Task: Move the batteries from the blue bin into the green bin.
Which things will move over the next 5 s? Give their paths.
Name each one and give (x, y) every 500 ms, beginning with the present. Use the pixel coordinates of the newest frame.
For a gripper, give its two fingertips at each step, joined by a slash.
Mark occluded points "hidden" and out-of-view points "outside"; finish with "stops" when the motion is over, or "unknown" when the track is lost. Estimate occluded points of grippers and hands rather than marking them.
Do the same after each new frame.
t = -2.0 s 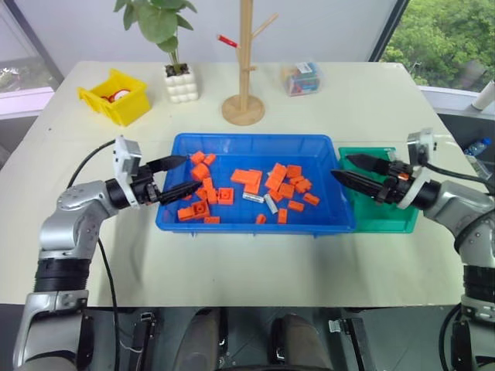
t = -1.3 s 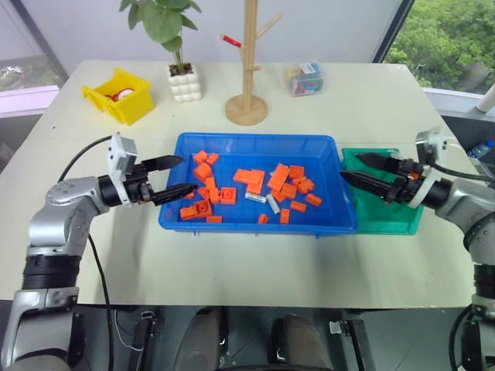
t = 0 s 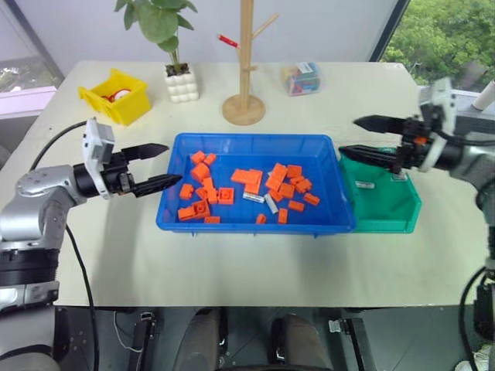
white battery: (253, 198) (253, 198) (253, 198) (253, 198) (253, 198) (253, 198) (270, 171) (290, 141) (323, 119) (376, 158) (372, 196)
white battery: (364, 185) hidden hidden hidden hidden hidden hidden hidden (364, 185) (364, 185) (359, 173)
left gripper: (169, 148)/(183, 177) (174, 153)/(188, 185) (176, 156)/(192, 185) (176, 155)/(193, 185) (176, 157)/(194, 186) (176, 158)/(194, 186) (183, 151)/(199, 182) (192, 144)/(206, 176) (207, 141)/(217, 173) (231, 139)/(238, 170) (224, 137)/(231, 167)
right gripper: (338, 149)/(353, 121) (271, 189)/(277, 161) (247, 202)/(254, 179) (252, 210)/(256, 182) (249, 210)/(251, 180) (244, 210)/(245, 180) (261, 182)/(264, 160) (284, 148)/(287, 134) (319, 124)/(324, 116) (371, 164)/(377, 156) (372, 174)/(393, 153)

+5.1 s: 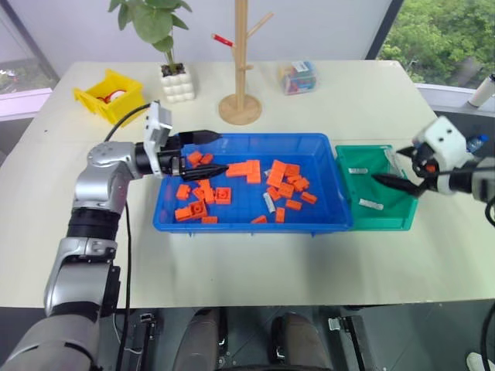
white battery: (370, 204) hidden hidden hidden hidden hidden hidden (374, 218) stops
white battery: (271, 203) (271, 203) (271, 203) (271, 203) (268, 204) (265, 203) (279, 184) (340, 145) (367, 185) (362, 191) (359, 190)
left gripper: (222, 136)/(229, 167) (215, 141)/(225, 172) (212, 145)/(225, 176) (210, 148)/(224, 179) (206, 147)/(223, 177) (204, 145)/(222, 175) (211, 146)/(226, 179) (230, 145)/(239, 181) (230, 138)/(240, 171) (213, 136)/(226, 168) (197, 138)/(214, 169)
right gripper: (371, 176)/(396, 151) (329, 175)/(353, 152) (290, 199)/(311, 179) (258, 217)/(277, 201) (261, 213)/(272, 201) (264, 207)/(268, 200) (278, 188)/(282, 181) (338, 149)/(345, 142) (367, 182)/(378, 175) (330, 181)/(350, 166) (292, 178)/(308, 162)

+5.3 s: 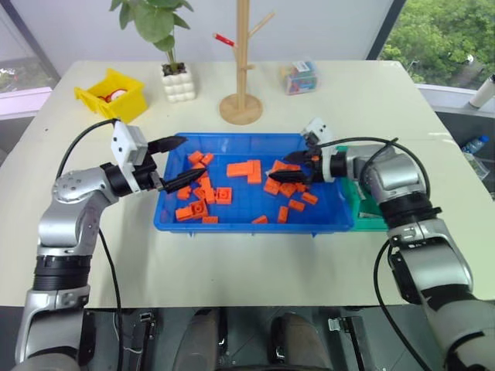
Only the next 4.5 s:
grey battery: (274, 172) (273, 171) (273, 171) (272, 171) (272, 171) (272, 171) (272, 171) (272, 171) (270, 168) (317, 125)
long orange brick: (278, 175) (273, 172) (266, 168) (259, 165) (245, 199) (240, 211) stops
left gripper: (187, 138)/(207, 169) (186, 139)/(205, 170) (185, 141)/(204, 172) (184, 142)/(203, 173) (185, 144)/(202, 177) (188, 148)/(205, 181) (195, 152)/(210, 186) (196, 154)/(210, 187) (196, 154)/(210, 187) (210, 135)/(222, 170)
right gripper: (268, 175)/(282, 159) (263, 170)/(275, 156) (259, 163)/(269, 153) (255, 157)/(263, 149) (240, 193)/(247, 180) (249, 180)/(261, 158) (273, 179)/(280, 149) (269, 183)/(272, 158) (266, 173)/(268, 162) (312, 129)/(316, 121)

